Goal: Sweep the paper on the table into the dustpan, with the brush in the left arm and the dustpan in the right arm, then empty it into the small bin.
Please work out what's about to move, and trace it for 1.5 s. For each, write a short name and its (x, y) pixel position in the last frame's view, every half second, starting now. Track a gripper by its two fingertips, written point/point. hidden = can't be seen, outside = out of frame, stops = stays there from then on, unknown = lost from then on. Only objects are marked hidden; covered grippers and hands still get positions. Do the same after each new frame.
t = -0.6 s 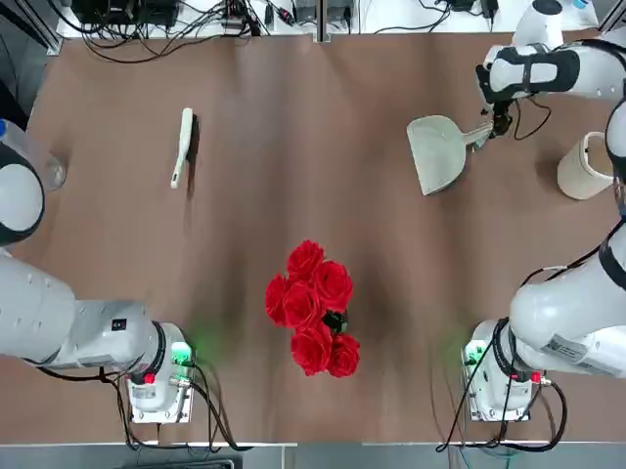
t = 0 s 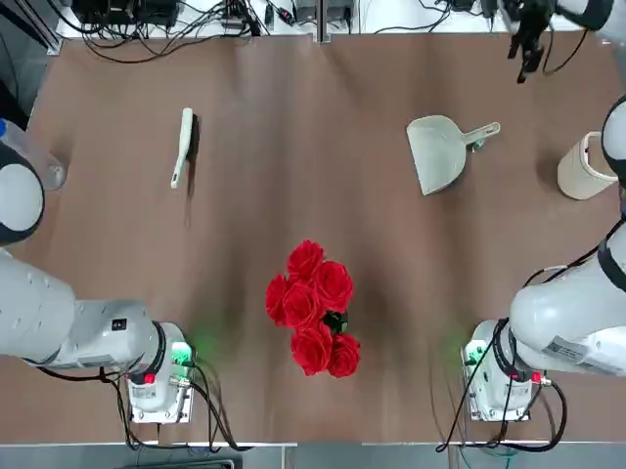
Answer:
right gripper: (519, 82)/(511, 58) (533, 45)/(532, 17) (539, 15)/(540, 0) outside

